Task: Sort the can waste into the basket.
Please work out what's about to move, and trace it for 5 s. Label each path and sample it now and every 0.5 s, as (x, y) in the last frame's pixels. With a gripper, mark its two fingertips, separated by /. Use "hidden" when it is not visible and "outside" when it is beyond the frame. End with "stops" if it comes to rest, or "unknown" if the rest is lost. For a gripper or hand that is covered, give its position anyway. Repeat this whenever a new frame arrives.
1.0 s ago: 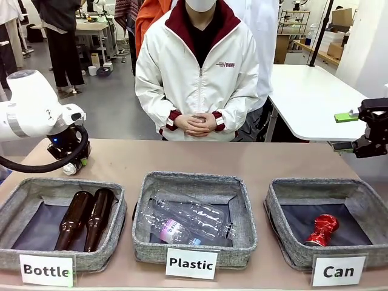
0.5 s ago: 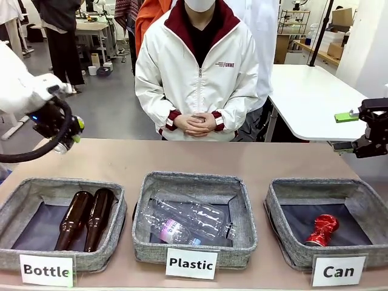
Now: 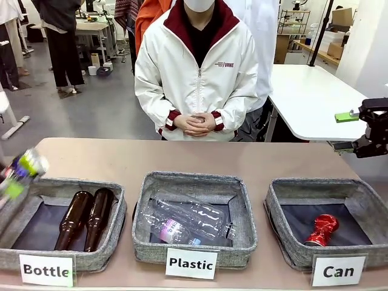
black Pepsi can: (19, 173) (11, 182) (106, 182) (269, 198) (349, 197) (355, 207) (349, 227) (356, 226) stops
crushed red can: (322, 231) (322, 231) (322, 231) (322, 231) (322, 231) (319, 230) (308, 224) (305, 221) stops
robot's left gripper: (18, 191)/(20, 187) (4, 207)/(8, 200) (109, 199)/(110, 190) (266, 218)/(264, 205) (352, 222)/(347, 210) (361, 221)/(347, 192) (357, 212)/(343, 183) (316, 189)/(303, 161) (198, 174)/(187, 150) (37, 148)/(49, 152) outside/(17, 146)
robot's right gripper: (333, 147)/(334, 121) (333, 147)/(334, 121) (386, 159)/(373, 141) outside outside outside outside outside (361, 154)/(348, 141) (308, 128)/(299, 107) (304, 128)/(296, 104)

